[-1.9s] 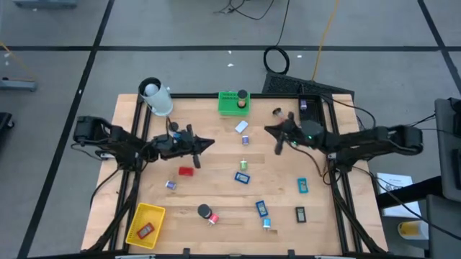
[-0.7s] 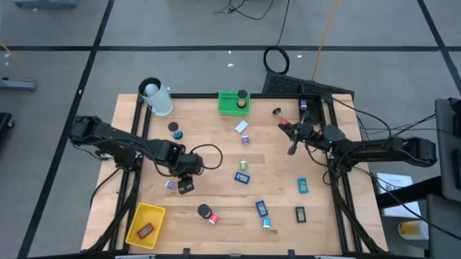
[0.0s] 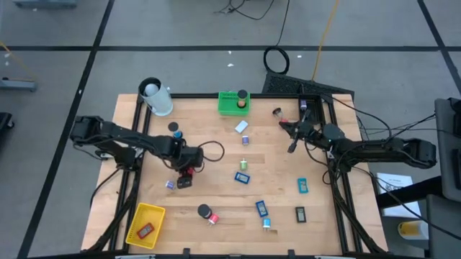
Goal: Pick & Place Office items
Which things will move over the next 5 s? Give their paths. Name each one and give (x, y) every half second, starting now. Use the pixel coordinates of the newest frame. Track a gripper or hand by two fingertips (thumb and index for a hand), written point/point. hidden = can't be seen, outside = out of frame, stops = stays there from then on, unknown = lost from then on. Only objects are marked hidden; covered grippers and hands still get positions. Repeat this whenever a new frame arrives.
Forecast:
red rectangular eraser: (186, 171) (186, 171) hidden hidden hidden hidden hidden hidden (146, 217) stops
robot's left gripper: (189, 169)/(190, 180) (188, 166)/(188, 178) (183, 170)/(183, 176) (175, 182)/(177, 188) (156, 211)/(160, 216) (149, 212)/(154, 218) (148, 215)/(152, 221) (147, 214)/(152, 221) (142, 222)/(147, 232) (181, 193)/(183, 195) (205, 162)/(205, 162)

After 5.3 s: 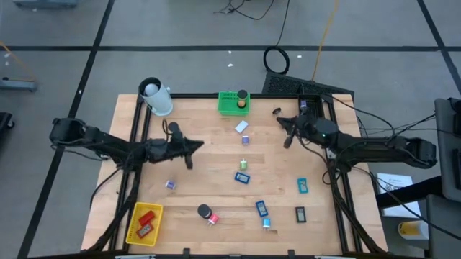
human hand: outside outside outside outside outside outside outside outside (37, 173)/(33, 181) (89, 105)/(87, 115) (102, 9)/(102, 17)
robot's left gripper: (204, 142)/(205, 143) (209, 134)/(209, 134) (208, 127)/(208, 127) stops
robot's right gripper: (277, 118)/(277, 118) (279, 129)/(279, 129) (260, 151)/(261, 146) (252, 166)/(248, 154) (246, 169)/(238, 159) (248, 168)/(239, 162) (245, 169)/(242, 165) (247, 154)/(247, 148) (293, 113)/(297, 110) (306, 108)/(311, 106) (305, 104)/(311, 103)

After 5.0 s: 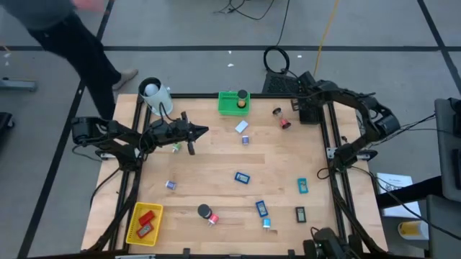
human hand: (102, 2)/(102, 10) outside (117, 2)/(117, 10) outside outside outside (88, 17)/(70, 21) (100, 11)/(84, 13) (111, 5)/(98, 5) outside outside
robot's left gripper: (209, 128)/(209, 129) (209, 128)/(209, 129) (209, 128)/(209, 129) (209, 128)/(209, 129) (209, 128)/(209, 129) (209, 128)/(209, 129) (209, 129)/(209, 130) (209, 129)/(209, 130) (208, 127)/(208, 128) (212, 141)/(213, 142) (214, 150)/(215, 152)
robot's right gripper: (305, 104)/(311, 102) (309, 105)/(315, 103) (308, 105)/(316, 103) (309, 105)/(315, 103) (307, 100)/(314, 98) (304, 94)/(306, 94) (295, 101)/(295, 101) (289, 108)/(289, 108) (283, 115)/(283, 115) (283, 122)/(283, 122) (283, 122)/(283, 122)

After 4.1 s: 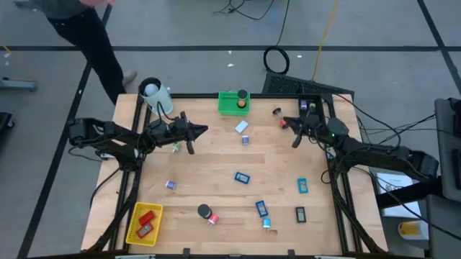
robot's left gripper: (208, 128)/(209, 129) (213, 143)/(213, 145) (213, 153)/(214, 155) (204, 170)/(205, 172) (205, 190)/(209, 199) (203, 202)/(211, 219) (202, 202)/(210, 221) (201, 205)/(209, 221) (202, 208)/(208, 218) (203, 207)/(207, 217) (200, 189)/(205, 199)
robot's right gripper: (284, 117)/(284, 117) (283, 122)/(283, 122) (283, 122)/(283, 122) (282, 123)/(282, 123) (281, 126)/(281, 126) stops

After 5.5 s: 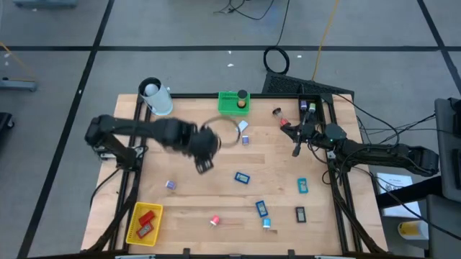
robot's left gripper: (200, 144)/(206, 154) (206, 98)/(212, 105) (219, 86)/(225, 94) (224, 92)/(229, 98) (223, 91)/(228, 97) (223, 92)/(228, 99) (223, 91)/(229, 99) (220, 82)/(227, 92) (234, 96)/(235, 97) (219, 110)/(219, 111) (218, 131)/(218, 131)
robot's right gripper: (281, 127)/(281, 127) (281, 127)/(281, 127) (281, 127)/(281, 127) (281, 127)/(281, 127) (281, 127)/(281, 127) (281, 127)/(281, 127) (281, 127)/(281, 127) (281, 127)/(281, 127) (282, 124)/(282, 124) (283, 117)/(283, 117) (277, 126)/(277, 126)

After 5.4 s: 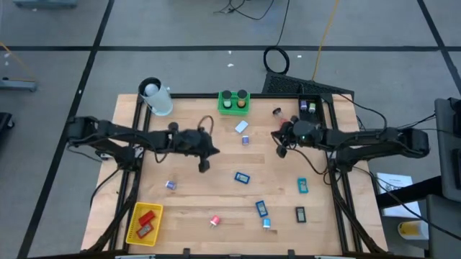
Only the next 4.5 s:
blue rectangular eraser: (242, 178) (242, 178) (242, 178) (236, 175) (228, 172) (202, 183) (174, 202) (151, 222) (147, 226) (146, 229)
robot's left gripper: (220, 153)/(220, 153) (238, 163)/(238, 172) (243, 170)/(241, 184) (236, 174)/(235, 180) (228, 167)/(227, 174) (205, 173)/(206, 180) (168, 205)/(171, 212) (142, 221)/(146, 227) (141, 222)/(146, 229) (156, 217)/(160, 224)
robot's right gripper: (270, 134)/(270, 134) (268, 144)/(268, 143) stops

